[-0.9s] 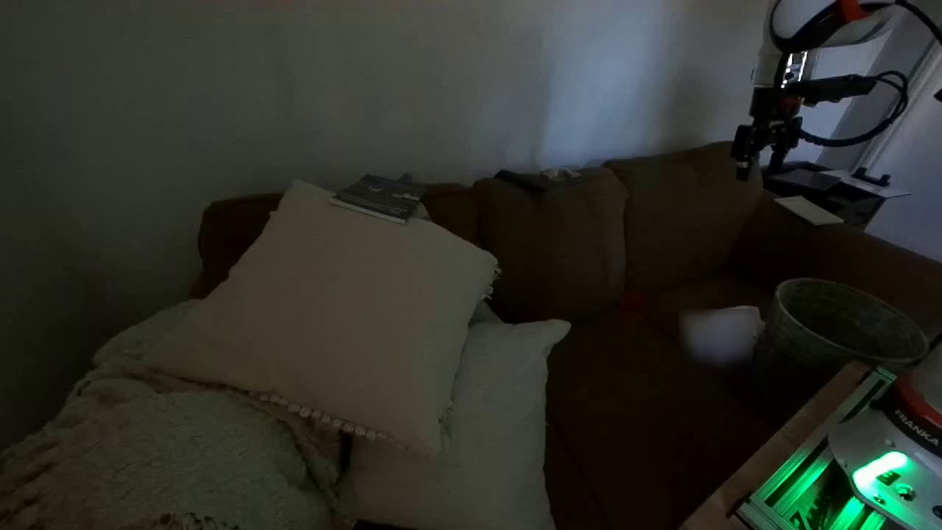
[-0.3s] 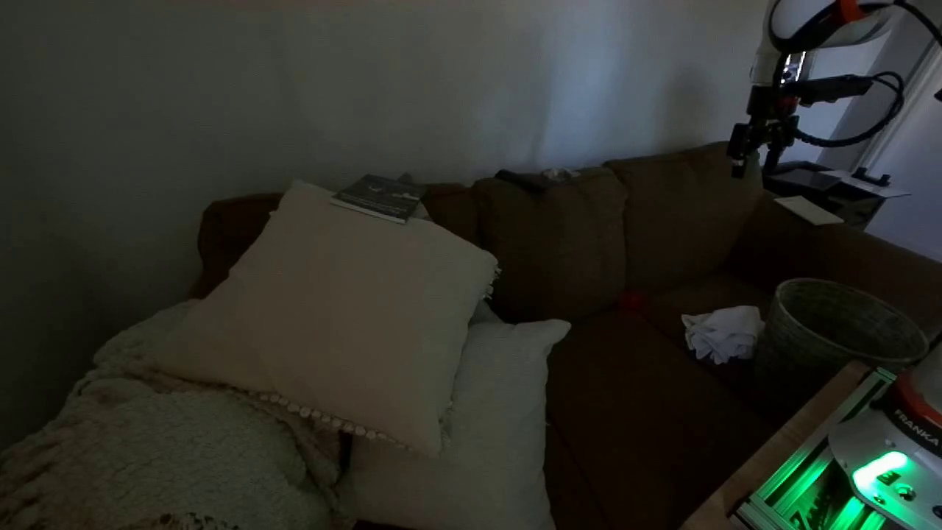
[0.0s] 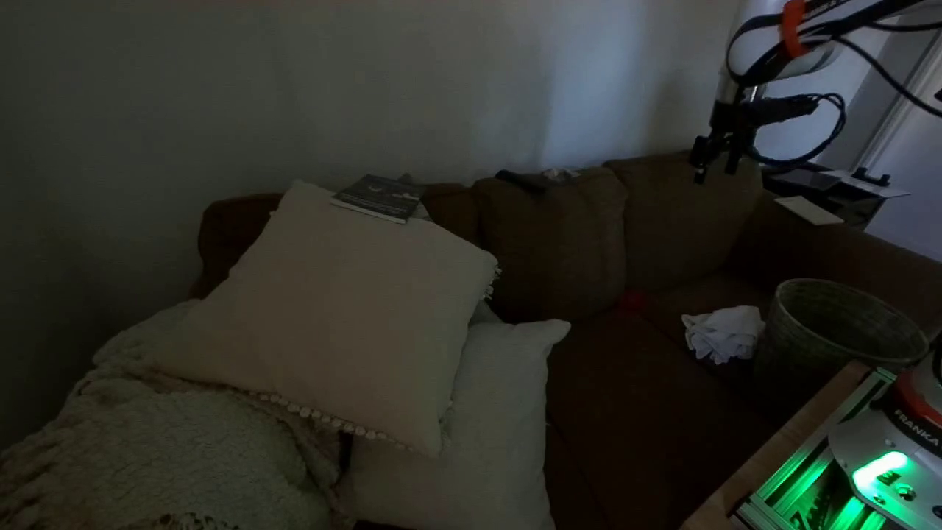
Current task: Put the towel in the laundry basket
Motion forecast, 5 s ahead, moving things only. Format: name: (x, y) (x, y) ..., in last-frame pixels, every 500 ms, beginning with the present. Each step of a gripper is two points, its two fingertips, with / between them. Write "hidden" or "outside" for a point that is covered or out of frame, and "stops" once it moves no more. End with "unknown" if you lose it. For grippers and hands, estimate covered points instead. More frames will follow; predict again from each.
white towel: (723, 333) (723, 333) (723, 333) (723, 333) (723, 333) (723, 333) (722, 335) (721, 337) (720, 336) (707, 323) (678, 311)
gripper: (730, 173)/(701, 182) (694, 205)/(667, 218) (721, 233)/(697, 248) (724, 238)/(701, 254) (725, 264)/(712, 280) (741, 301)/(737, 316) (733, 311)/(734, 326) (722, 332)/(724, 341) (722, 328)/(722, 329) (691, 300)/(691, 301) (678, 279)/(677, 280)

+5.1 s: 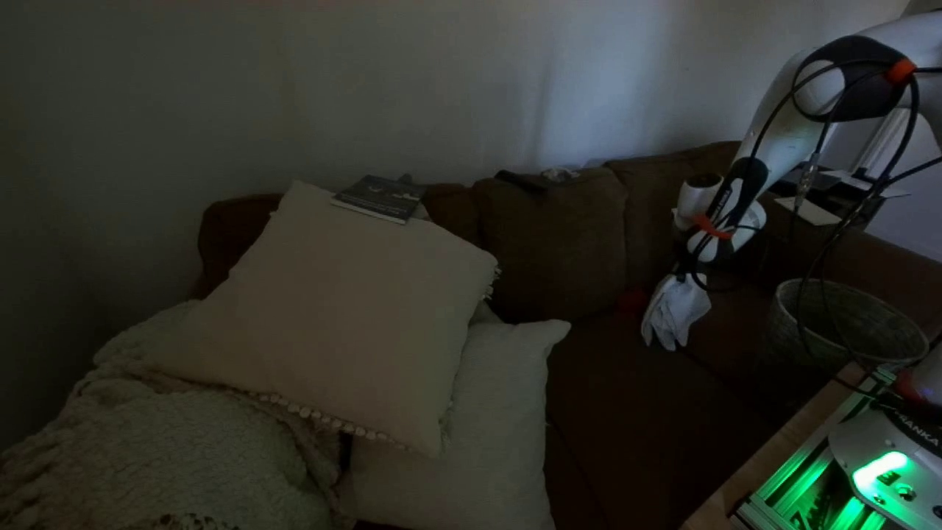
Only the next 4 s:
white towel: (674, 309) (707, 317) (684, 286) (731, 235) (759, 218) (798, 212) (843, 208) (859, 217) (857, 228)
gripper: (681, 279)/(680, 280) (711, 282)/(709, 282) (699, 247)/(697, 248) (749, 188)/(747, 189) (793, 171)/(790, 171) (844, 161)/(841, 162) (904, 147)/(901, 147) (887, 169)/(884, 169) (906, 198)/(898, 198)

